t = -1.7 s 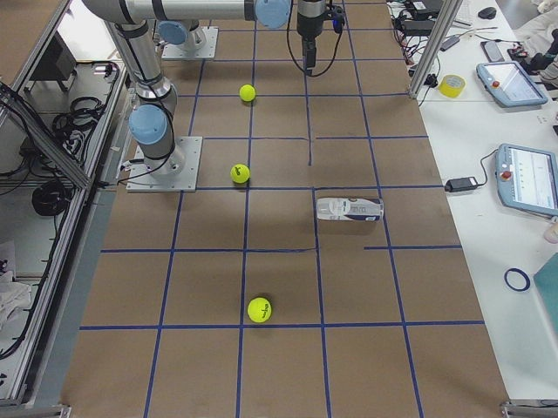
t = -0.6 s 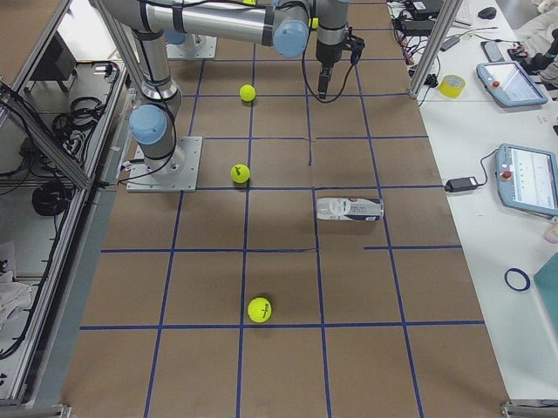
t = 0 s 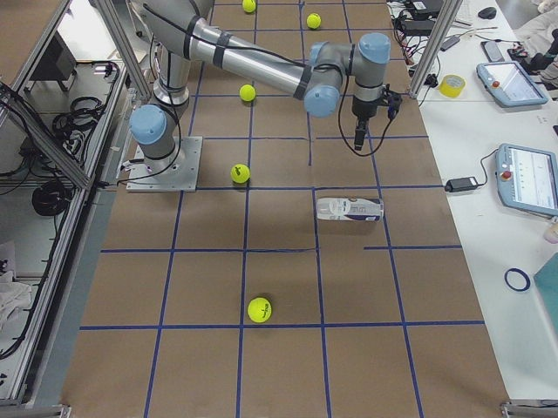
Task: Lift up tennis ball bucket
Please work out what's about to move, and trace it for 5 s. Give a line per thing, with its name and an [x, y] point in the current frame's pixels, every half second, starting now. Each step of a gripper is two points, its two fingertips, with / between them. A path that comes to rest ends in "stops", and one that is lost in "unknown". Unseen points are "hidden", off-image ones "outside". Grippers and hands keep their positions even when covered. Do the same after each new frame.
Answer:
clear tennis ball can with white label: [350, 209] [350, 209] [350, 209] [350, 209] [350, 209] [350, 209] [350, 192] [352, 153] [354, 113] [346, 95] [336, 87]
robot's right gripper: [362, 133]/[358, 151] [378, 179]/[377, 198] [377, 193]/[379, 213] [376, 195]/[379, 216] [373, 200]/[377, 220] [371, 204]/[375, 222] [374, 198]/[377, 215] [379, 156]/[388, 171] [369, 102]/[385, 110] [346, 74]/[363, 75] [320, 69]/[337, 65]

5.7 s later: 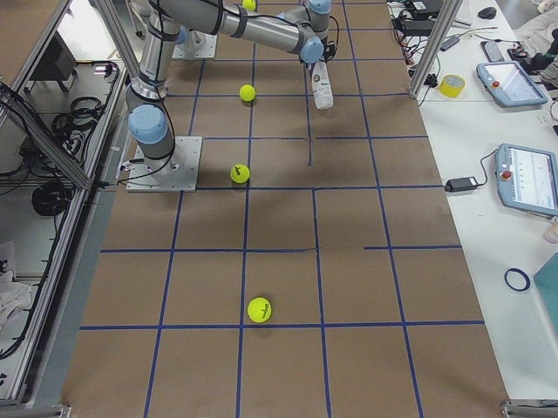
clear tennis ball can with white label: [321, 84] [319, 87] [319, 87] [319, 87] [319, 87] [319, 87] [319, 87] [322, 84] [325, 81] [328, 75] [332, 64]
robot's left gripper: outside outside outside outside/[298, 1] [302, 26]/[305, 30] [311, 53]/[316, 53] [312, 64]/[319, 60] [314, 68]/[317, 66] [319, 63]/[320, 62] [331, 50]/[331, 49] [340, 39]/[340, 39]
robot's right gripper: [308, 67]/[325, 64] [305, 66]/[325, 63] [311, 68]/[331, 68] [324, 72]/[345, 76] [318, 68]/[339, 77] [314, 57]/[330, 72] [309, 55]/[320, 70] [304, 61]/[313, 76] [303, 62]/[311, 77] [306, 65]/[314, 80] [306, 68]/[314, 83]

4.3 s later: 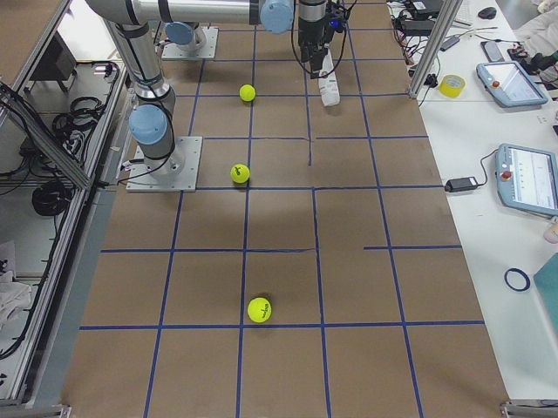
clear tennis ball can with white label: [327, 79] [330, 68] [334, 56] [335, 50] [335, 52] [335, 57] [335, 60] stops
robot's left gripper: [326, 54]/[327, 53] [338, 43]/[338, 43] [338, 30]/[338, 31] [333, 31]/[333, 31] [334, 35]/[334, 35] [333, 40]/[333, 41] [333, 45]/[333, 46] [334, 46]/[333, 51] [345, 28]/[344, 40] [331, 3]/[329, 15] outside/[298, 5]

